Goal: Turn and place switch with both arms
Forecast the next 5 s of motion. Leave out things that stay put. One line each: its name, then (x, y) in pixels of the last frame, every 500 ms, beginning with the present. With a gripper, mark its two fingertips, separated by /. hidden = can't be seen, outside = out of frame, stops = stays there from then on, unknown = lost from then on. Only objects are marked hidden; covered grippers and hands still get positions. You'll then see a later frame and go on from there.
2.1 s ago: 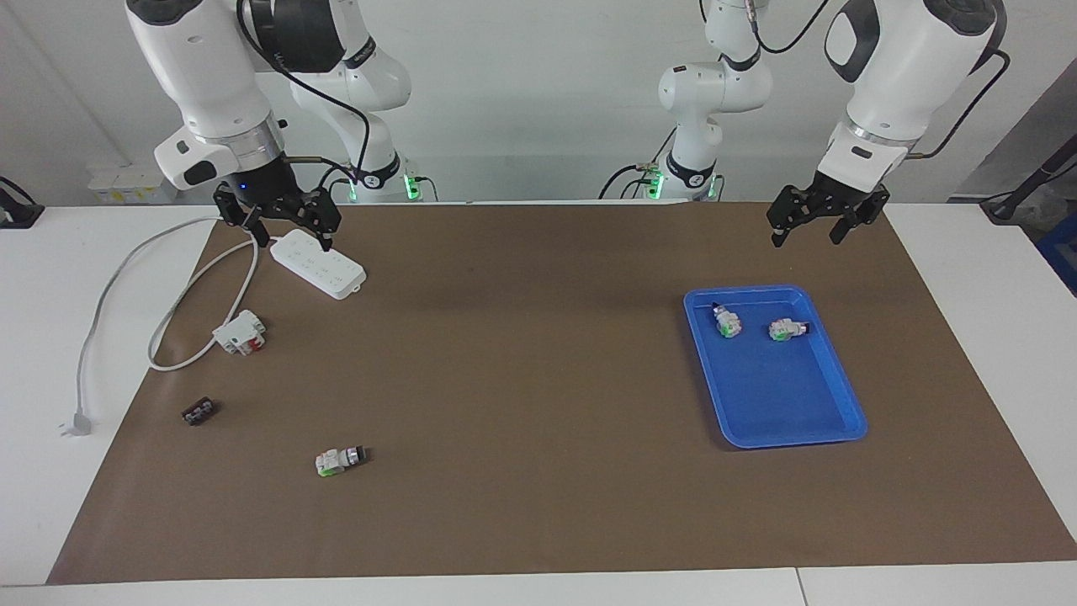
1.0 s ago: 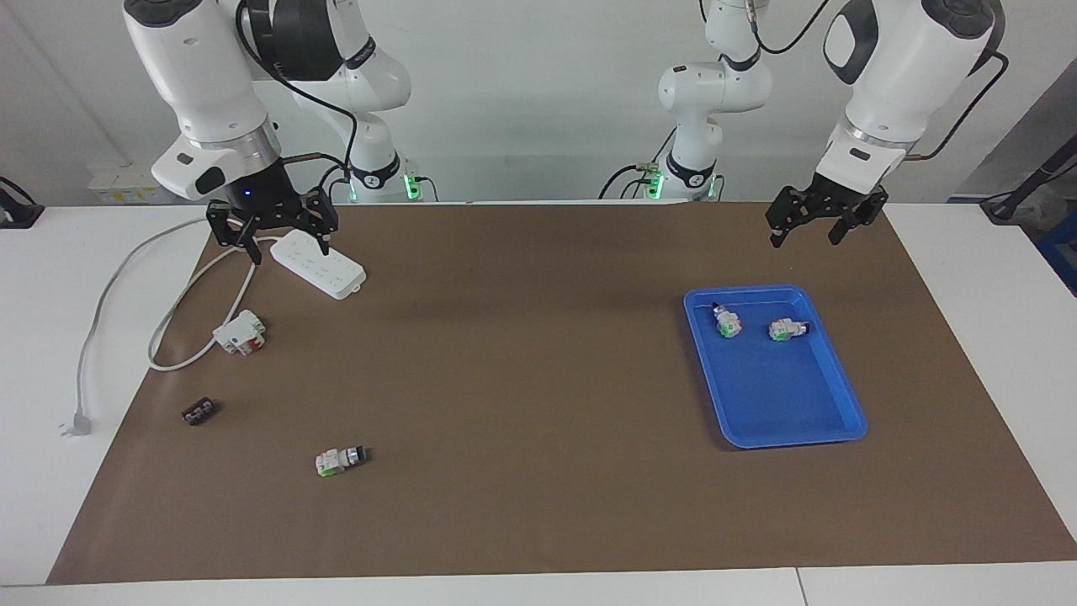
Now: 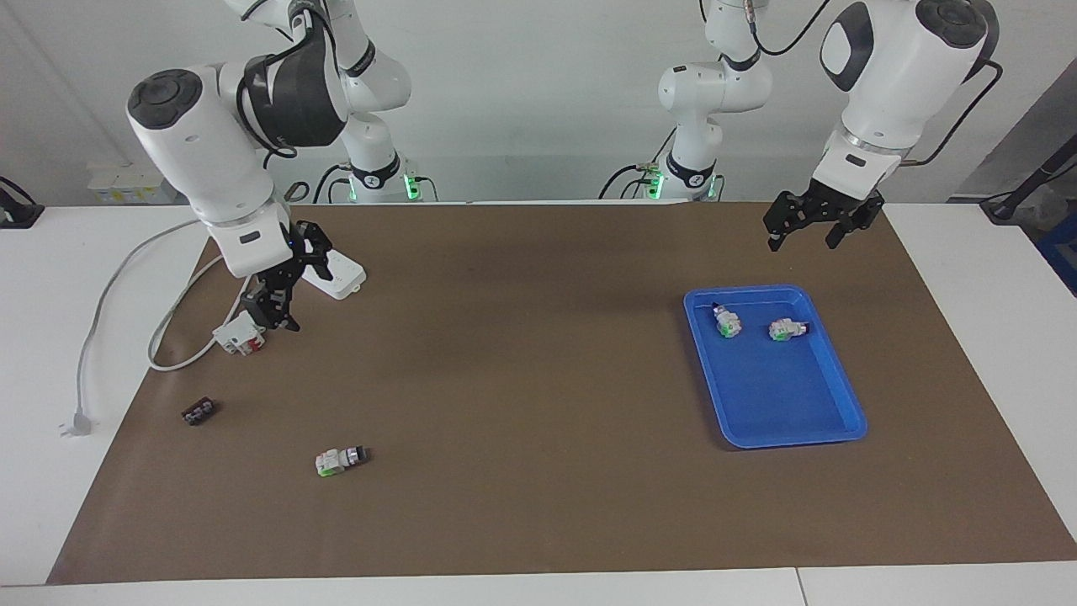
white and green rotary switch with black knob: (340, 460) (340, 460) (340, 460) (340, 460) (340, 460) (340, 460) (340, 457) (353, 438) (387, 396) (454, 334) (526, 274)
robot's left gripper: (777, 246)/(831, 243) (777, 247)/(831, 244) (777, 248)/(831, 245) (776, 248)/(830, 245) (775, 249)/(829, 246) (774, 249)/(828, 246) (759, 249)/(813, 247) (748, 246)/(799, 245) (739, 244)/(786, 243) (716, 245)/(751, 240) (678, 246)/(695, 243)
robot's right gripper: (295, 352)/(316, 303) (315, 411)/(323, 360) (317, 459)/(321, 408) (322, 482)/(322, 434) (328, 488)/(324, 442) (336, 485)/(330, 442) (339, 479)/(335, 450) (341, 469)/(340, 452) (377, 421)/(376, 403) (458, 352)/(456, 334) (521, 294)/(520, 277)

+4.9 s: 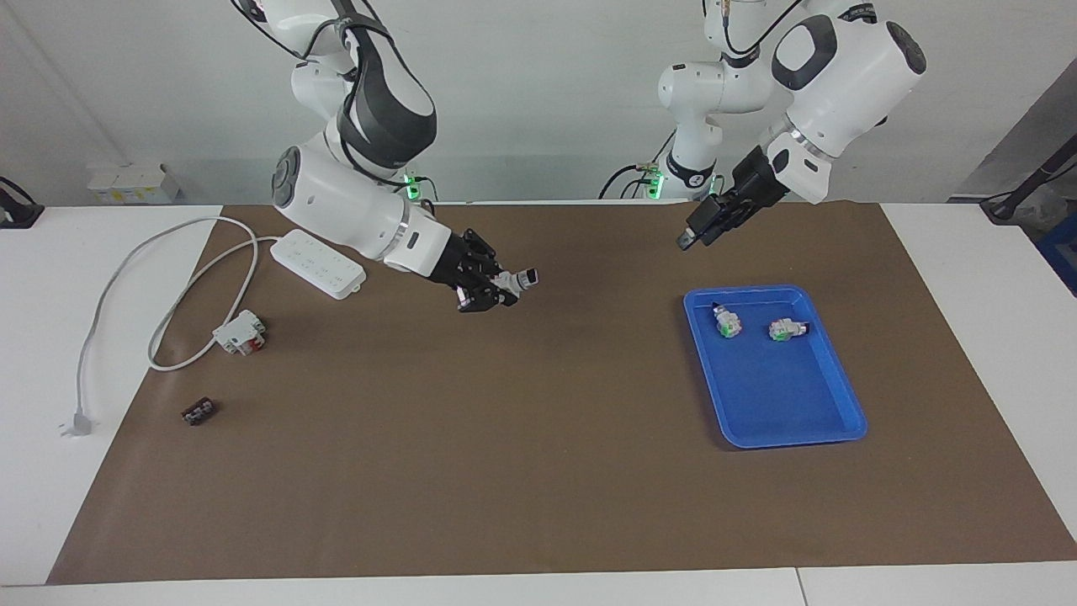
white and green rotary switch with black knob: (517, 281) (560, 249) (569, 244) (567, 244) stops
robot's left gripper: (684, 245)/(707, 240) (647, 246)/(655, 244) (609, 237)/(621, 240) (608, 234)/(621, 240) (607, 233)/(621, 240) (598, 230)/(611, 237) (584, 230)/(597, 238) (580, 233)/(592, 240) stops
robot's right gripper: (513, 303)/(511, 286) (555, 271)/(555, 255) (565, 264)/(565, 248) stops

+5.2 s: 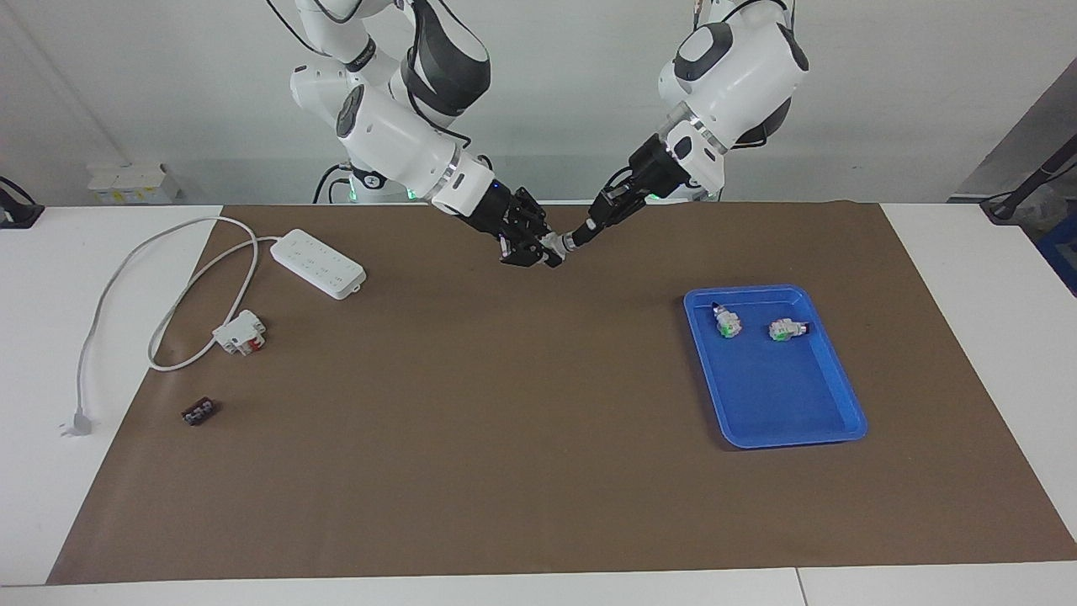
white and green rotary switch with black knob: (559, 244) (557, 246) (557, 246) (557, 247) (571, 256) (588, 267) (624, 269) (670, 261) (720, 256) (745, 267) (756, 298)
robot's left gripper: (582, 238)/(584, 237) (583, 240)/(584, 238) (583, 242)/(583, 239) (584, 243)/(583, 240) (595, 256)/(595, 253) (607, 261)/(608, 259) (645, 265)/(648, 264) (685, 254)/(689, 253) (744, 253)/(748, 252) (770, 259)/(774, 258) (777, 290)/(781, 289)
robot's right gripper: (559, 263)/(560, 247) (557, 264)/(559, 248) (557, 265)/(558, 250) (556, 266)/(558, 250) (551, 273)/(556, 233) (551, 273)/(555, 232) (540, 280)/(545, 239) (512, 295)/(521, 254) (434, 301)/(449, 261) (326, 311)/(374, 276) (287, 299)/(353, 283)

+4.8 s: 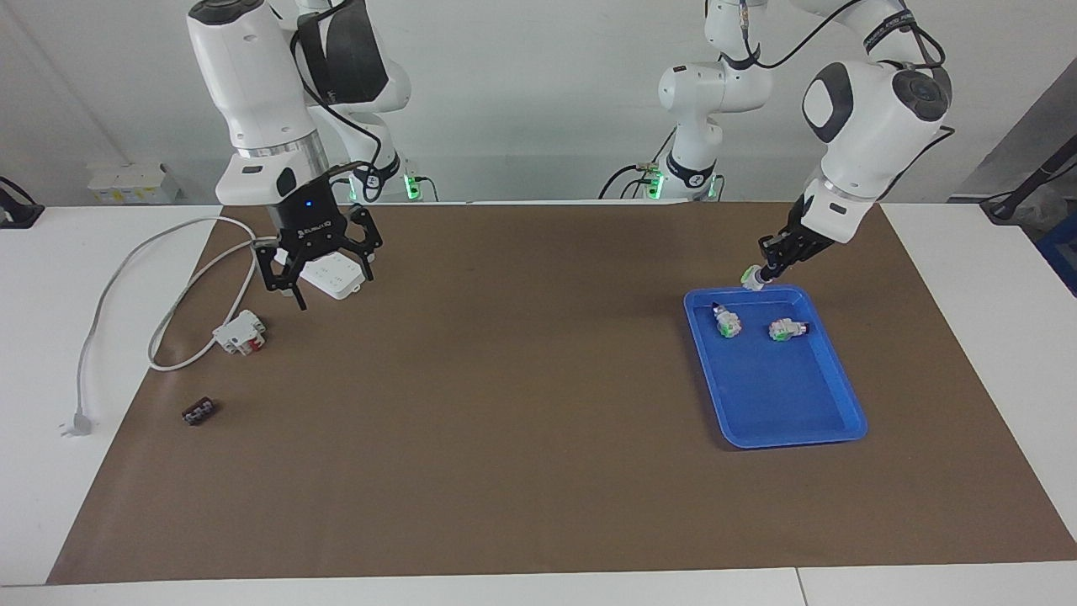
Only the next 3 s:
white and green rotary switch with black knob: (756, 276) (756, 320) (764, 348) stops
robot's left gripper: (772, 273)/(776, 273) (774, 303)/(784, 302) (793, 283)/(835, 277) (790, 227)/(846, 222) (795, 227)/(852, 222) (785, 244)/(841, 241) (777, 242)/(832, 240)
robot's right gripper: (305, 305)/(366, 280) (279, 280)/(344, 274) (276, 249)/(335, 252) (275, 244)/(334, 248) (277, 245)/(335, 248) (273, 240)/(331, 244) (262, 234)/(321, 239)

